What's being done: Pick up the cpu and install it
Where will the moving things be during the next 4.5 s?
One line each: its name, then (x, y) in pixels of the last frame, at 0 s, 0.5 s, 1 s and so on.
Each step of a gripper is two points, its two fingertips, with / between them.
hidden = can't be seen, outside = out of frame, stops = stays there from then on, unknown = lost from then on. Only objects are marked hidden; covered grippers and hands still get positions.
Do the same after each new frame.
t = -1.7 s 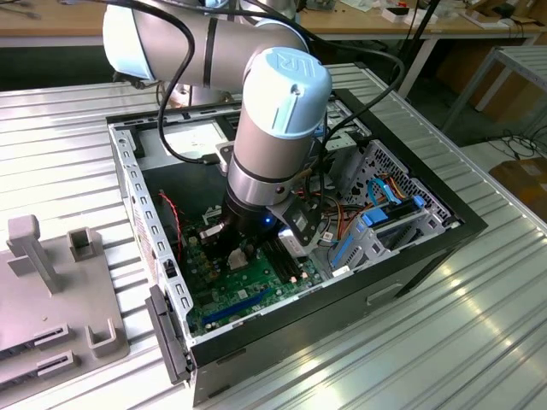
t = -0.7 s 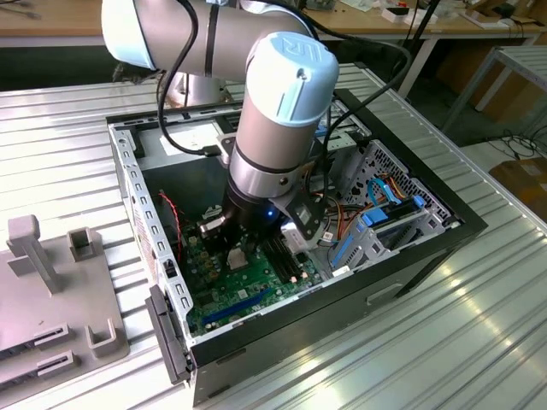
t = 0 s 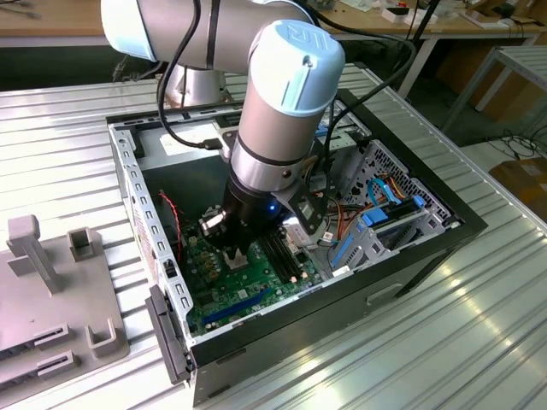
gripper: (245, 249)/(227, 255) (236, 251)/(235, 252) (236, 252)/(236, 252) (236, 252)/(236, 252) (236, 252)/(236, 252) (238, 251)/(238, 251) (246, 248)/(246, 248) (247, 248)/(246, 248) (247, 247)/(247, 247) (250, 241)/(249, 241)

